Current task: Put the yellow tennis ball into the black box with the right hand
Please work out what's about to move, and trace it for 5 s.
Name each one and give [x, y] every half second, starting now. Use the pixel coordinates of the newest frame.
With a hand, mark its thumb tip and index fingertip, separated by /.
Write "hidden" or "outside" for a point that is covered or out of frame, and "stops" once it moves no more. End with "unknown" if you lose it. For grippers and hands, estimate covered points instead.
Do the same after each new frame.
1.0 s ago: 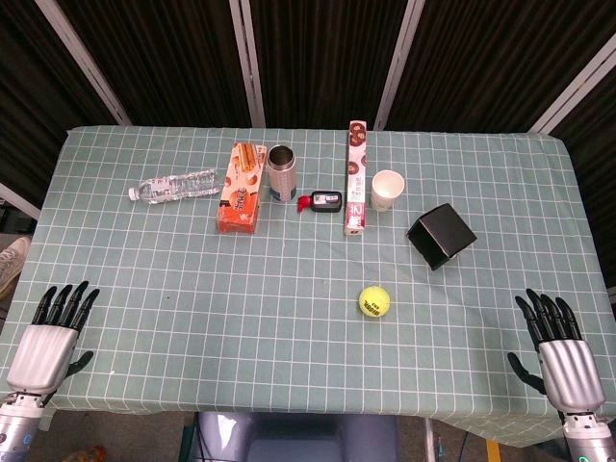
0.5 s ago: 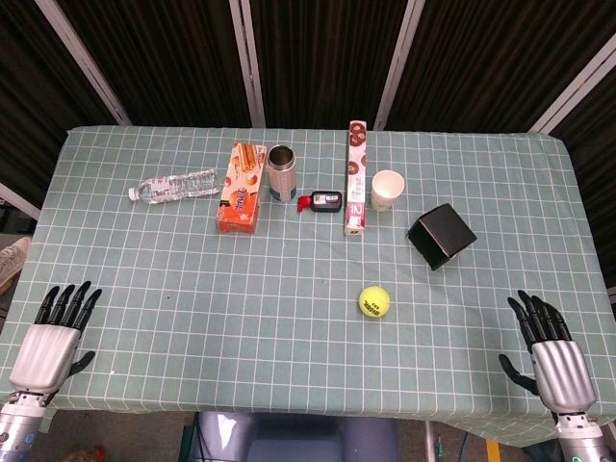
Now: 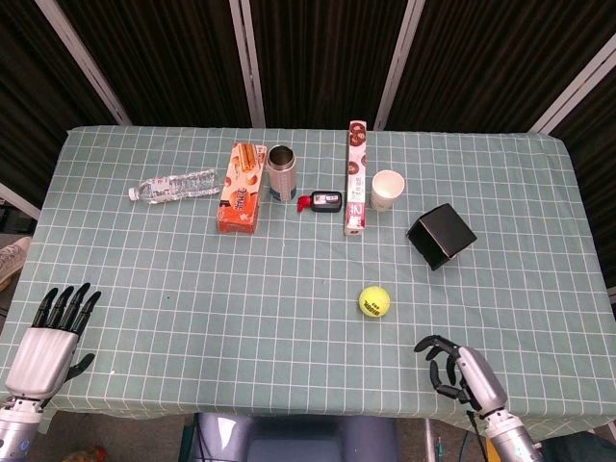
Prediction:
yellow tennis ball: [374, 301] [374, 301] [374, 301] [374, 301] [382, 289] [394, 272] [410, 255] hidden hidden [443, 235] [443, 235]
left robot hand: [93, 354]/[99, 292] [85, 350]/[88, 286] [83, 346]/[84, 282] [85, 345]/[86, 280] [89, 343]/[90, 279] [93, 342]/[97, 279] [92, 341]/[96, 278] [91, 340]/[95, 278] [93, 341]/[97, 278] [95, 346]/[100, 283] [94, 350]/[100, 287]
right robot hand: [432, 362]/[415, 350] [371, 365]/[351, 361] [348, 364]/[330, 335] [349, 346]/[336, 320] [360, 329]/[347, 306] [373, 310]/[362, 286] [381, 279]/[380, 254] [400, 256]/[397, 233] [416, 252]/[406, 232] [415, 279]/[401, 253] [409, 310]/[395, 276]

